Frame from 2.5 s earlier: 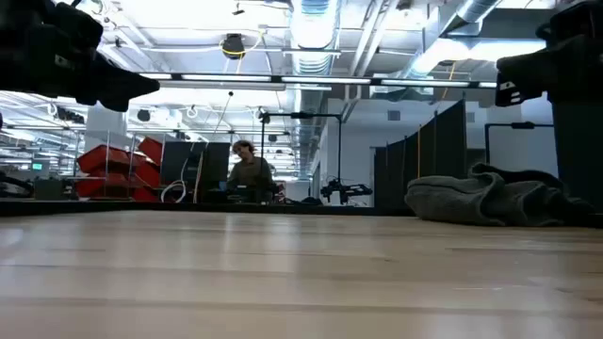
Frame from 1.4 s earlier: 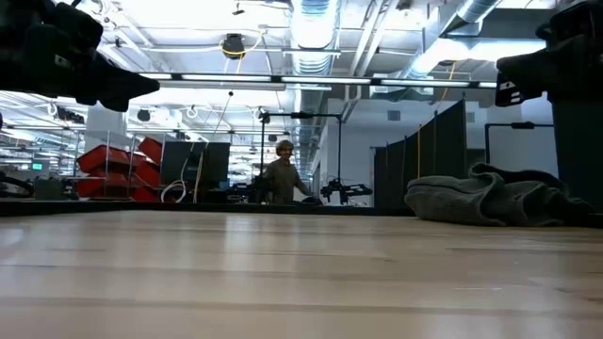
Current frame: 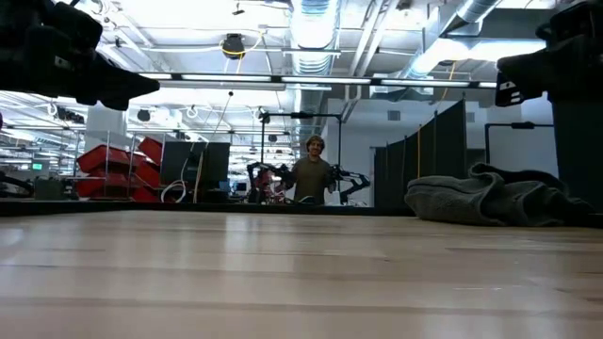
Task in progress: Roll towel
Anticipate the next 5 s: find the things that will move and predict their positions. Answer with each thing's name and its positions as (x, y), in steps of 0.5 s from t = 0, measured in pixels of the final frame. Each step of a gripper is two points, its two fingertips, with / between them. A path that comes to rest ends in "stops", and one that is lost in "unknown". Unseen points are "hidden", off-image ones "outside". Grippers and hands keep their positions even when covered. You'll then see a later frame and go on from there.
dark grey towel: (495, 198) (495, 198) (495, 198) (495, 198) (495, 198) (495, 198) (495, 198) (495, 198) (493, 200) (407, 166) (374, 176)
left gripper: (159, 84)/(157, 89) (160, 80)/(158, 84) (161, 75)/(159, 79) (161, 77)/(159, 81) (162, 82)/(160, 86) (162, 88)/(160, 92) (162, 88)/(160, 92) (162, 88)/(160, 92) (162, 88)/(160, 92) (163, 73)/(160, 77) (164, 65)/(162, 70)
right gripper: (497, 62)/(497, 67) (507, 56)/(508, 62) (498, 62)/(498, 67) outside outside outside (425, 73)/(432, 71) (430, 128)/(443, 123) (428, 193)/(440, 189) (390, 122)/(399, 121) (372, 130)/(382, 130)

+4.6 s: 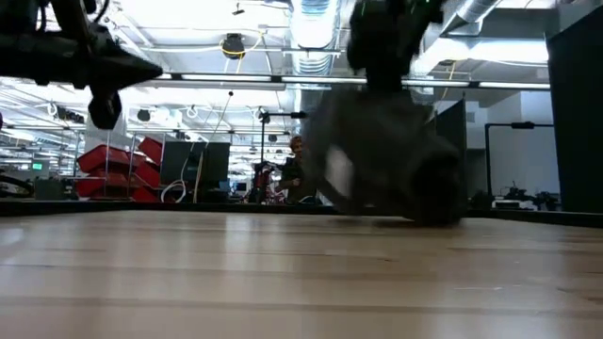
dark grey towel: (386, 157) (371, 181) (369, 190) (369, 189) (368, 189) (363, 189) (363, 189) (363, 189) (360, 188) (353, 186) (318, 162)
left gripper: (163, 70)/(160, 73) (164, 64)/(162, 69) (163, 84)/(161, 89) (159, 90)/(157, 95) (155, 95)/(153, 99) (154, 97)/(152, 102) (157, 101)/(155, 106) (157, 102)/(155, 106) (157, 102)/(155, 106) (157, 102)/(155, 106) (161, 83)/(159, 88)
right gripper: (381, 102)/(389, 102) (369, 137)/(380, 137) (373, 141)/(392, 139) (396, 98)/(421, 93) (405, 163)/(432, 165) (395, 174)/(402, 173) (392, 166)/(399, 165) (388, 160)/(395, 159) (372, 146)/(378, 146) (357, 136)/(364, 136) (347, 123)/(354, 123)

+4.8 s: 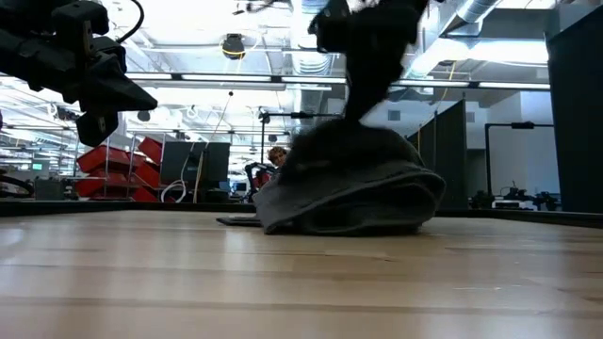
dark grey towel: (349, 182) (273, 132) (226, 146) (226, 146) (260, 132) (294, 118) (320, 118) (281, 124) (298, 141) (465, 180) (436, 183)
left gripper: (157, 102)/(155, 106) (167, 56)/(165, 59) (161, 13)/(158, 17) (203, 80)/(192, 89) (238, 71)/(228, 80) (273, 61)/(264, 71) outside outside outside outside outside

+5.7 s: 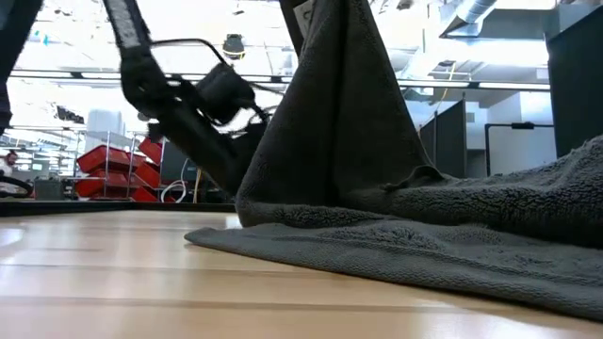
dark grey towel: (396, 188) (405, 174) (415, 160) (273, 184) (297, 202) (298, 213) (300, 215) (300, 215) (299, 214) (297, 213) (300, 206)
left gripper: (271, 211)/(287, 204) outside outside outside (189, 22)/(194, 21) (199, 47)/(204, 46) (204, 54)/(208, 53) (203, 54)/(208, 53) (203, 53)/(207, 52) (203, 47)/(208, 46) (217, 80)/(221, 79)
right gripper: outside outside outside outside (383, 37)/(389, 38) (383, 55)/(388, 56) (382, 57)/(388, 58) (383, 57)/(389, 58) (382, 58)/(388, 59) (375, 60)/(381, 61) (379, 85)/(384, 86)

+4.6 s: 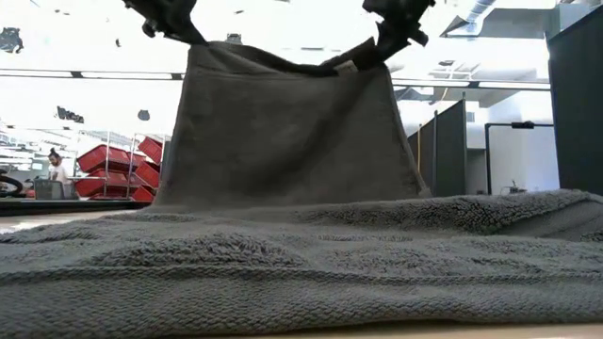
dark grey towel: (297, 213) (300, 201) (301, 185) (302, 190) (304, 200) (305, 210) (306, 217) (306, 219) stops
left gripper: (204, 45)/(208, 44) (220, 80)/(225, 79) (215, 84)/(220, 83) (182, 100)/(189, 99) (159, 119)/(166, 118) (136, 137)/(143, 137) (124, 153)/(133, 153) (130, 163)/(142, 164) (137, 172)/(152, 176) (149, 164)/(154, 162) (131, 200)/(148, 199)
right gripper: (374, 60)/(380, 61) (380, 86)/(385, 87) (390, 92)/(396, 93) (412, 110)/(420, 111) (437, 148)/(449, 149) (461, 186)/(477, 186) (480, 212)/(501, 213) (491, 218)/(516, 222) (501, 224)/(530, 231) (501, 181)/(510, 182) (498, 183)/(510, 184)

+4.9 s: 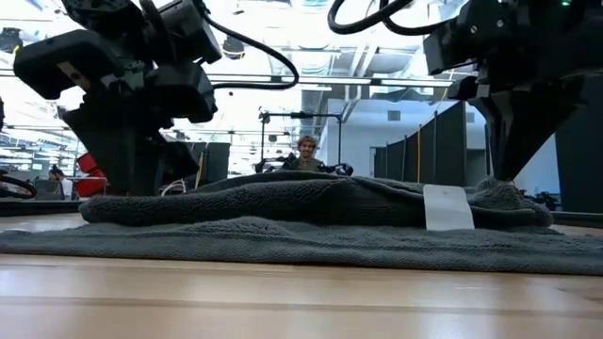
dark grey towel: (306, 223) (306, 223) (306, 223) (318, 217) (336, 209) (339, 212) (339, 213) (350, 211) (365, 208) (336, 200) (323, 200)
left gripper: (129, 202)/(149, 201) (137, 196)/(146, 195) (143, 194)/(149, 193) (172, 163)/(177, 161) (170, 128)/(190, 133) (113, 160)/(152, 173) (111, 201)/(143, 201) (148, 210)/(170, 208) (193, 211)/(206, 209) (207, 205)/(216, 203) (179, 196)/(186, 194)
right gripper: (498, 180)/(507, 181) (498, 193)/(521, 197) (494, 212)/(521, 221) (486, 171)/(494, 172) (479, 106)/(486, 107) (472, 105)/(479, 106) (473, 105)/(480, 106) (466, 110)/(473, 111) (457, 116)/(464, 117) (434, 128)/(441, 129) (430, 130)/(436, 131)

